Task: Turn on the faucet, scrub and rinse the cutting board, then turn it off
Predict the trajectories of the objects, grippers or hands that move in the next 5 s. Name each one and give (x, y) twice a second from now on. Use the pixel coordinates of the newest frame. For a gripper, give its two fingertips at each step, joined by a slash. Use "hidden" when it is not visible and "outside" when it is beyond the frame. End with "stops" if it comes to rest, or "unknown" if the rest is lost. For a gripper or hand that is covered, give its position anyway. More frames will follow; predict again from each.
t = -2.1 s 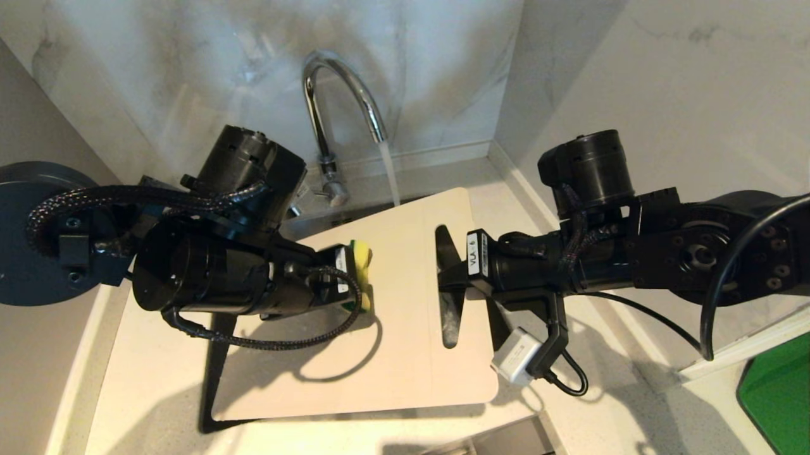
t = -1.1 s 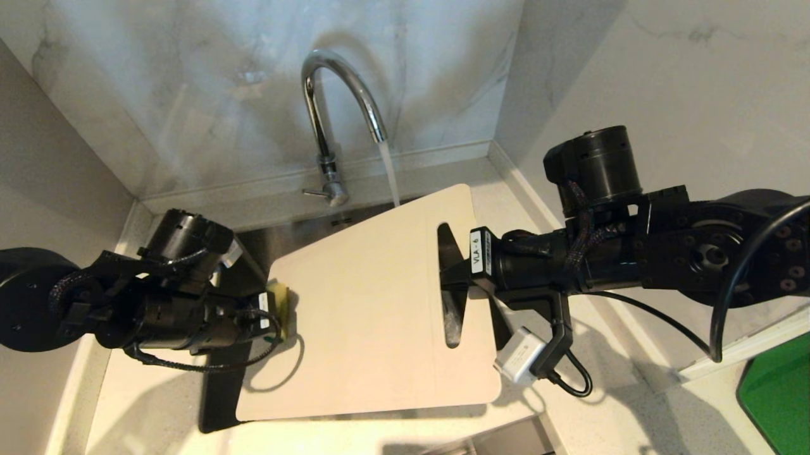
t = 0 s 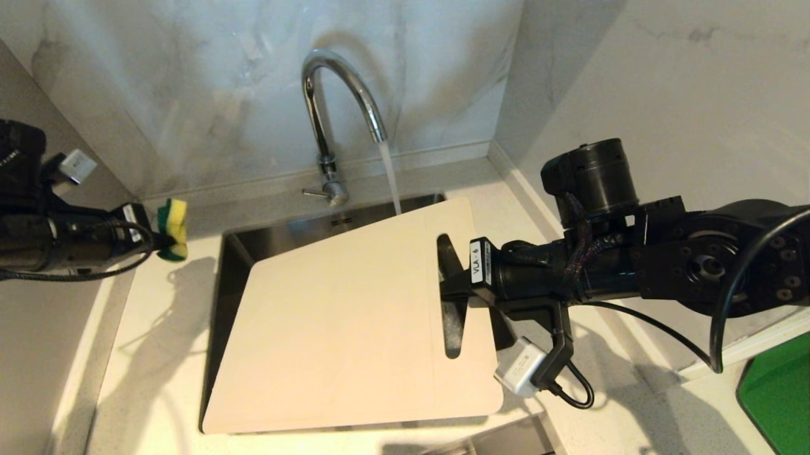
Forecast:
beige cutting board: (352, 324) (343, 298) (319, 278) (322, 282) (334, 285) (341, 286) (346, 289) (353, 294) (350, 293) (344, 293) (338, 293)
yellow and green sponge: (173, 230) (240, 240) (320, 254) (347, 277) (354, 288) (334, 300) (308, 300) (276, 319) (236, 332) (255, 311) (282, 284)
robot's left gripper: (171, 248)/(172, 248) (232, 258)/(233, 258) (309, 276)/(310, 275) (337, 299)/(338, 299) (350, 312)/(351, 311) (329, 319)/(330, 319) (302, 319)/(303, 319) (271, 339)/(272, 339) (229, 350)/(230, 350) (217, 325)/(218, 324) (255, 290)/(256, 290)
robot's right gripper: (436, 294)/(433, 292) (428, 274)/(425, 272) (407, 260)/(403, 257) (411, 269)/(407, 266) (422, 263)/(418, 260) (422, 263)/(418, 259) (421, 265)/(417, 261) (421, 265)/(418, 262) stops

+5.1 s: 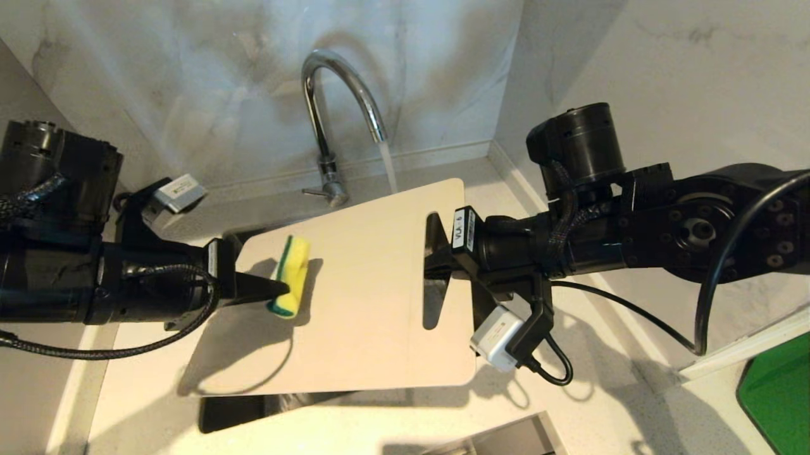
beige cutting board: (337, 293) (338, 291) (342, 285) (351, 284) (356, 283) (359, 278) (352, 265) (350, 265) (358, 274) (369, 285) (362, 281)
yellow and green sponge: (290, 277) (339, 306) (348, 331) (312, 339) (277, 351) (251, 358) (216, 369) (198, 364) (206, 339) (219, 309) (243, 269)
robot's left gripper: (280, 296)/(280, 296) (329, 334)/(330, 333) (351, 354)/(352, 354) (308, 365)/(309, 365) (272, 370)/(273, 370) (249, 379)/(250, 379) (220, 383)/(221, 383) (202, 372)/(203, 371) (194, 361)/(195, 360) (204, 335)/(205, 334) (238, 282)/(239, 282)
robot's right gripper: (421, 271)/(418, 268) (420, 272)/(417, 269) (420, 265)/(416, 261) (420, 259)/(417, 256) (421, 257)/(417, 254) (422, 253)/(418, 249) (424, 246)/(421, 242) (426, 251)/(422, 247) (447, 263)/(444, 259) (450, 276)/(446, 272) (425, 276)/(421, 273)

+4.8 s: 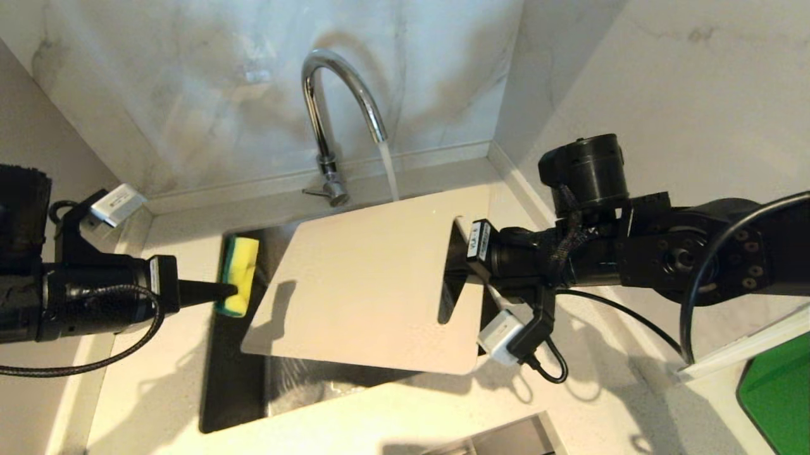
beige cutting board: (371, 278) (351, 286) (351, 293) (361, 276) (370, 268) (369, 274) (362, 286) (355, 297) (321, 298) (314, 303) (317, 303)
yellow and green sponge: (238, 277) (250, 259) (253, 258) (254, 259) (255, 261) (262, 262) (272, 264) (283, 265) (300, 250) (333, 223) (320, 234)
robot's left gripper: (228, 297)/(229, 296) (240, 278)/(241, 278) (243, 277)/(244, 277) (244, 278)/(245, 277) (246, 279)/(246, 278) (249, 281)/(249, 281) (250, 278)/(251, 278) (271, 286)/(272, 285) (292, 268)/(293, 267) (328, 238)/(329, 238) (335, 248)/(336, 248)
robot's right gripper: (443, 273)/(439, 270) (414, 270)/(410, 267) (408, 271)/(404, 270) (411, 260)/(407, 258) (420, 252)/(417, 250) (421, 249)/(417, 248) (419, 258)/(415, 256) (413, 279)/(409, 278) (385, 281)/(380, 279) (376, 280)/(371, 279) (368, 280)/(363, 279)

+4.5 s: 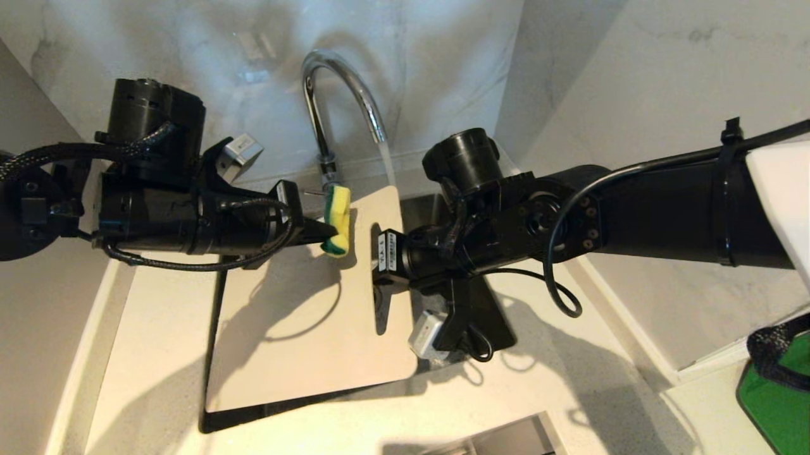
beige cutting board: (314, 303) (317, 303) (320, 303) (324, 303) (328, 302) (329, 312) (328, 314) (320, 313) (317, 309) (321, 304) (322, 295)
yellow and green sponge: (335, 221) (319, 235) (303, 249) (286, 264) (267, 281) (254, 294) (248, 294) (259, 268) (299, 249) (339, 242) (347, 242)
robot's left gripper: (330, 237)/(331, 237) (334, 249)/(335, 248) (311, 257)/(312, 257) (290, 285)/(291, 284) (269, 295)/(270, 294) (257, 309)/(258, 308) (252, 312)/(253, 312) (245, 277)/(245, 276) (303, 267)/(303, 267) (344, 259)/(345, 258) (344, 256)/(345, 255)
robot's right gripper: (376, 280)/(371, 279) (367, 279)/(362, 277) (366, 274)/(361, 273) (366, 271)/(362, 269) (367, 268)/(363, 266) (370, 276)/(366, 274) (371, 275)/(367, 273) (372, 283)/(368, 281) (370, 279)/(366, 277) (383, 282)/(378, 280) (384, 266)/(380, 264)

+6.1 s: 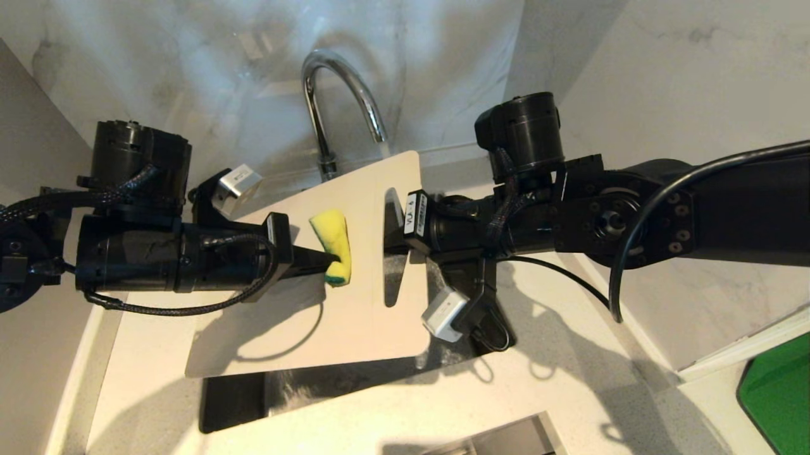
beige cutting board: (318, 270) (324, 273) (331, 276) (334, 277) (331, 275) (327, 274) (318, 279) (316, 278) (318, 274) stops
yellow and green sponge: (332, 248) (304, 264) (277, 280) (252, 291) (234, 291) (229, 287) (273, 269) (295, 276) (302, 299) (310, 322) (272, 334)
robot's left gripper: (329, 269)/(329, 269) (301, 276)/(301, 276) (274, 299)/(275, 299) (251, 311)/(252, 310) (227, 313)/(228, 313) (218, 299)/(219, 299) (249, 273)/(250, 273) (318, 300)/(319, 299) (335, 353)/(336, 353) (308, 345)/(309, 345) (273, 350)/(274, 349)
robot's right gripper: (381, 245)/(377, 242) (381, 245)/(377, 243) (381, 246)/(378, 243) (383, 245)/(379, 243) (387, 243)/(383, 240) (390, 252)/(387, 250) (391, 263)/(387, 261) (386, 253)/(382, 250) (382, 248)/(378, 245) stops

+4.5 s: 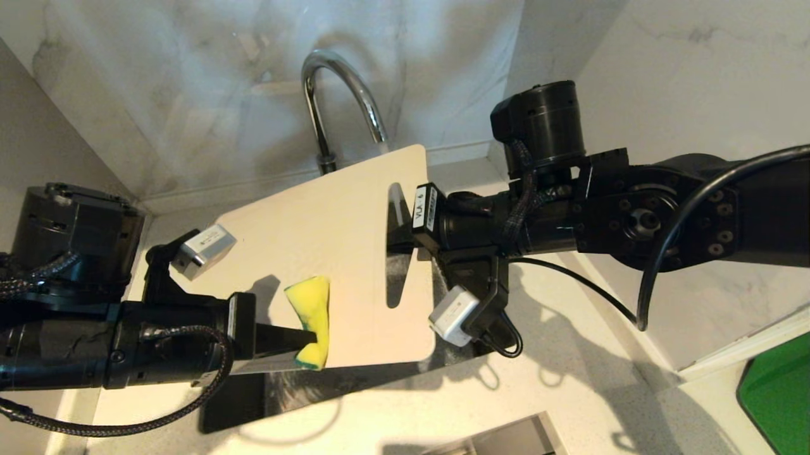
beige cutting board: (321, 269) (323, 271) (324, 272) (325, 271) (321, 262) (312, 256) (354, 269) (440, 297) (569, 342) (607, 362) (601, 354)
yellow and green sponge: (310, 324) (270, 335) (230, 346) (195, 354) (180, 336) (165, 259) (157, 244) (174, 244) (186, 246) (194, 253) (199, 258)
robot's left gripper: (305, 345)/(306, 344) (271, 350)/(272, 350) (225, 359)/(226, 359) (193, 376)/(194, 376) (182, 353)/(183, 353) (154, 274)/(154, 273) (149, 263)/(149, 262) (167, 263)/(168, 262) (179, 266)/(180, 265) (186, 272)/(187, 271) (195, 279)/(195, 279)
robot's right gripper: (383, 245)/(379, 242) (386, 244)/(382, 241) (389, 243)/(385, 240) (388, 241)/(384, 237) (389, 239)/(385, 235) (405, 231)/(401, 227) (462, 254)/(458, 249) (560, 297)/(558, 292) (697, 376)/(696, 368) (709, 410)/(709, 402) (653, 365)/(653, 358)

